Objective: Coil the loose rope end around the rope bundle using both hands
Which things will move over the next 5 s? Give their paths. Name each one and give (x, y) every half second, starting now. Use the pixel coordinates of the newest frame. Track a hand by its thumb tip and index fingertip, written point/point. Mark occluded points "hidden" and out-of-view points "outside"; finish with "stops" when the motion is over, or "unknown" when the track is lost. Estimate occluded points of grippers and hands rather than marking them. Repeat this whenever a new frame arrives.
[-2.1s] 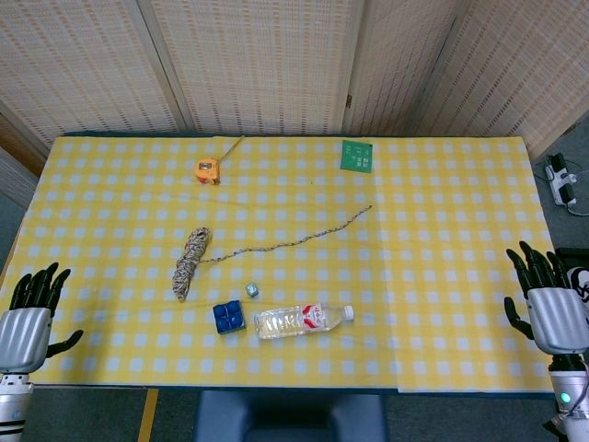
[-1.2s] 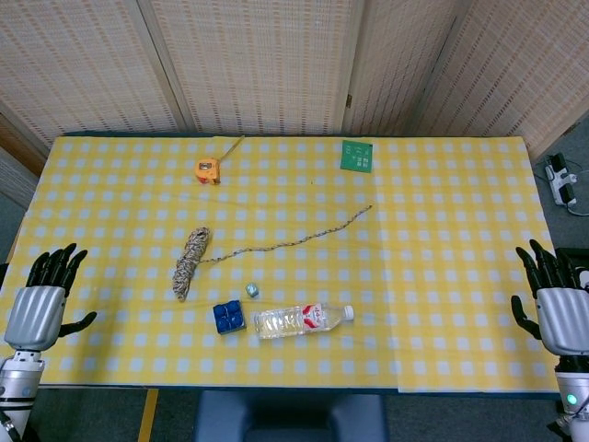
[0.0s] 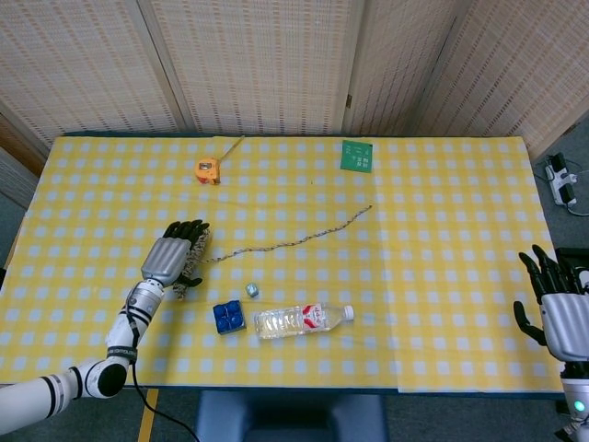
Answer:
speckled rope bundle with loose end: (194, 259) (194, 257) (193, 254) (195, 254) (198, 252) (208, 254) (222, 261) (220, 266) (216, 267) stops
left robot hand: (201, 280)/(209, 225) (194, 280)/(198, 234) (183, 274)/(183, 245) (183, 269)/(181, 250) (185, 264)/(183, 250) (197, 265)/(195, 251) (210, 271)/(209, 256) (207, 276)/(208, 261) (203, 278)/(203, 263) stops
right robot hand: (516, 302)/(520, 254) (514, 301)/(518, 253) (513, 301)/(516, 253) (514, 303)/(517, 254) (509, 301)/(510, 253) (478, 288)/(472, 245) (413, 258)/(398, 233) (353, 234)/(338, 214) (335, 232)/(325, 218) stops

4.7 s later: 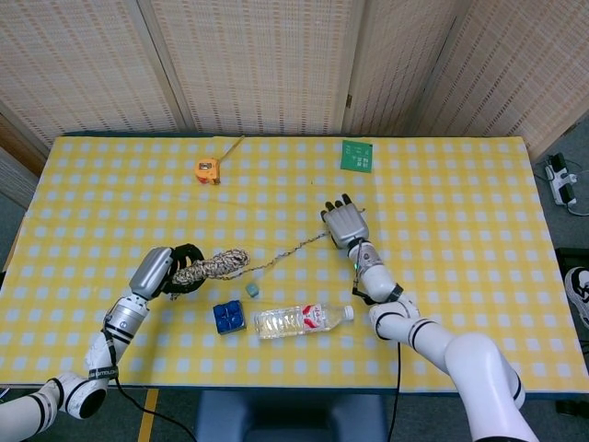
speckled rope bundle with loose end: (215, 266) (213, 266) (210, 264) (210, 264) (209, 264) (208, 263) (210, 260) (243, 271) (267, 277) (268, 262) (240, 225)
left robot hand: (203, 277)/(202, 262) (201, 277)/(201, 262) (199, 275)/(198, 261) (198, 275)/(197, 261) (197, 275)/(196, 260) (196, 275)/(195, 259) (200, 272)/(199, 256) (229, 281)/(232, 265) (255, 288)/(260, 271) (260, 274)/(259, 252) (237, 239)/(230, 221)
right robot hand: (331, 232)/(324, 219) (330, 231)/(325, 224) (329, 232)/(324, 226) (329, 233)/(325, 227) (329, 234)/(325, 229) (329, 234)/(326, 230) (328, 230)/(325, 226) (311, 239)/(310, 233) (281, 233)/(282, 228) (270, 250)/(271, 244) (293, 275)/(293, 270)

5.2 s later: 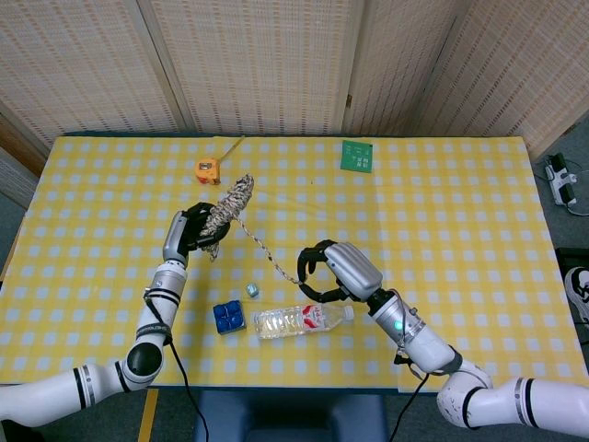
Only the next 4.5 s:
speckled rope bundle with loose end: (228, 210) (218, 200) (251, 228) (268, 270) (262, 275) (250, 261) (244, 244) (228, 224) (214, 215) (208, 217)
left robot hand: (228, 225)/(219, 209) (218, 216)/(208, 199) (247, 246)/(241, 221) (260, 285)/(261, 259) (251, 288)/(256, 264) (241, 274)/(242, 252) (237, 259)/(234, 238) (223, 237)/(216, 217) (209, 229)/(201, 207) (203, 231)/(196, 208)
right robot hand: (302, 285)/(302, 280) (321, 264)/(322, 259) (304, 239)/(305, 234) (283, 227)/(284, 223) (278, 238)/(279, 233) (272, 254)/(273, 250) (262, 277)/(262, 270) (278, 282)/(268, 263) (334, 277)/(315, 234) (431, 292)/(420, 248)

